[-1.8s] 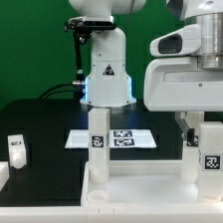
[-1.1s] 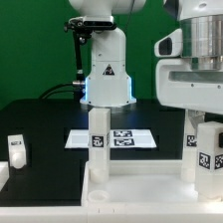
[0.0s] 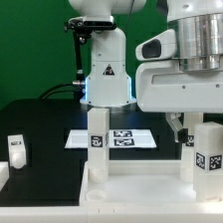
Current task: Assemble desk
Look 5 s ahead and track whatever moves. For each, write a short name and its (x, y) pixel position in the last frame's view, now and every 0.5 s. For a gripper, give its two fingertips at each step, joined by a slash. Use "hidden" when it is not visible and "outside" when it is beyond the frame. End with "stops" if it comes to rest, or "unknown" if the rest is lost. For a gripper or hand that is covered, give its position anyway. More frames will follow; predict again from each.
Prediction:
gripper: (187, 141)/outside (187, 143)/outside (198, 143)/(221, 142) (200, 142)/(220, 145) (201, 141)/(214, 145) (209, 141)/(208, 146) (208, 140)/outside (195, 143)/outside (203, 144)/outside (208, 140)/(217, 145) (211, 139)/(212, 145)

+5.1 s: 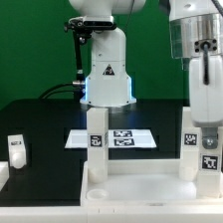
gripper: (212, 139)/(210, 145) (219, 142)/(213, 147) (216, 137)/outside (197, 140)/outside (199, 140)/(221, 145) (200, 143)/(200, 143) (201, 138)/(201, 138) (187, 132)/(221, 133) (192, 141)/outside (202, 140)/outside (203, 139)/(212, 145)

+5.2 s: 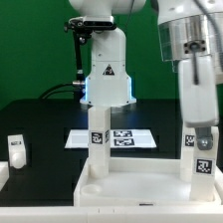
white desk leg with tags: (204, 164) (198, 163) stops
gripper: (205, 140)/(207, 146) (205, 140)/(200, 149) (208, 107)/(203, 112) (204, 110)/(201, 115) (149, 97)/(156, 95) (112, 98)/(113, 96) (109, 104)/(93, 106) (63, 115)/(49, 118) (71, 116)/(59, 120) (27, 124)/(17, 127) (31, 125)/(21, 128)

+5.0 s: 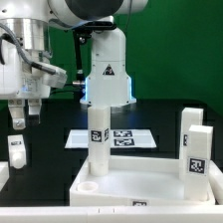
white desk leg with tags: (17, 151) (17, 151) (17, 151) (17, 151) (17, 151) (17, 151) (17, 151) (15, 151) (21, 144) (18, 139) (25, 133)
gripper: (31, 125)/(21, 128) (18, 127)/(22, 132) (8, 127)/(23, 132) (2, 123)/(33, 130) (7, 135)/(41, 136) (6, 137)/(41, 135) (0, 152)/(32, 145) (4, 152)/(22, 147) (13, 149)/(24, 144) (15, 139)/(21, 133) (26, 134)/(26, 128)

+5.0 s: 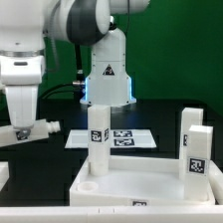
white desk leg with tags: (25, 133) (40, 135) (44, 137) (42, 143) (43, 146) (46, 149) stops
gripper: (26, 134)/(26, 128) (38, 134)/(32, 128) (48, 135)/(39, 129) (49, 140)/(38, 136) (49, 142)/(30, 134) (33, 129)/(18, 114) (30, 131)/(26, 114) (16, 133)/(33, 117) (16, 133)/(33, 117) (16, 133)/(33, 117) (12, 131)/(40, 120)

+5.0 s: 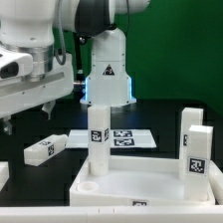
white desk leg with tags: (46, 149) (46, 149) (46, 149) (46, 149) (46, 149) (46, 149) (46, 149) (44, 148) (39, 142) (35, 136) (33, 132)
gripper: (12, 131)/(40, 120) (11, 134)/(44, 127) (9, 135)/(45, 134) (20, 139)/(52, 141) (30, 136)/(59, 138) (18, 143)/(46, 146) (20, 152)/(48, 155) (28, 153)/(40, 154) (18, 132)/(32, 132) (16, 129)/(32, 129) (16, 114)/(34, 113)

